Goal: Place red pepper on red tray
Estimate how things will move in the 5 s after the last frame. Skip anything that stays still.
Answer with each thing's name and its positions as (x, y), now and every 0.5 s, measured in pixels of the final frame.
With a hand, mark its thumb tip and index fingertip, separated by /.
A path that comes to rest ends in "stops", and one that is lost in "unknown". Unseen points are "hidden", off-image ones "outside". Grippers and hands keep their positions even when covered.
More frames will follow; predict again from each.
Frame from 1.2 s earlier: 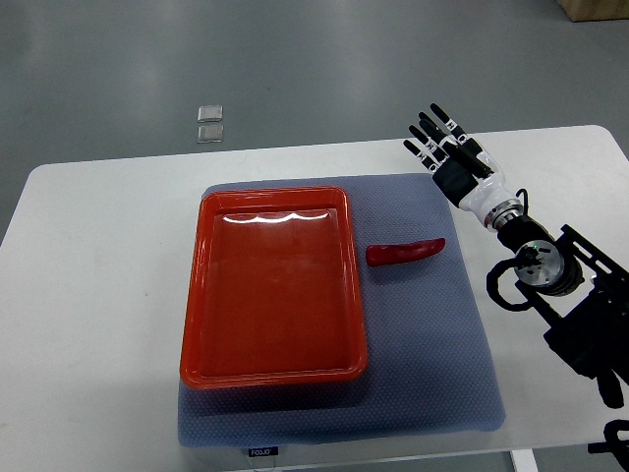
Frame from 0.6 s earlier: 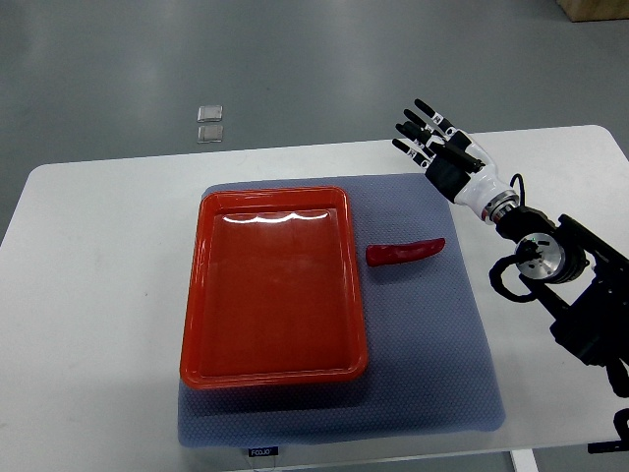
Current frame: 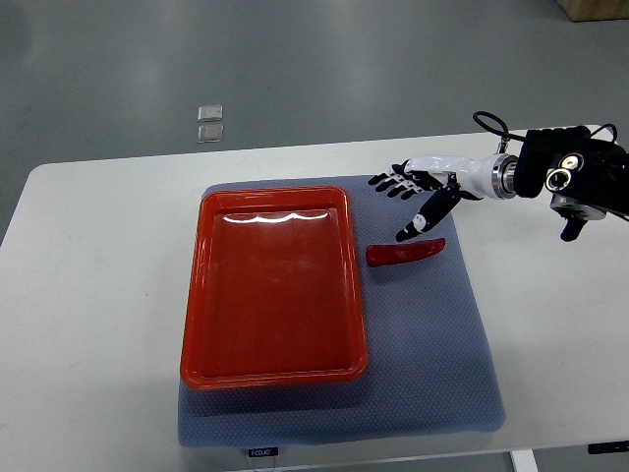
red pepper: (404, 253) (404, 253) (405, 252) (407, 251) (356, 222) (307, 208) (285, 237) (290, 248) (290, 252) (293, 259) (293, 259)
black and white robot hand: (399, 237)/(371, 182) (407, 263)/(373, 212) (410, 265)/(382, 226) (413, 266)/(390, 239) (363, 238)/(340, 210) (315, 223)/(292, 195) (291, 252)/(270, 225) (295, 263)/(274, 237) (296, 266)/(273, 241) (328, 224)/(304, 192) (383, 138)/(380, 117)

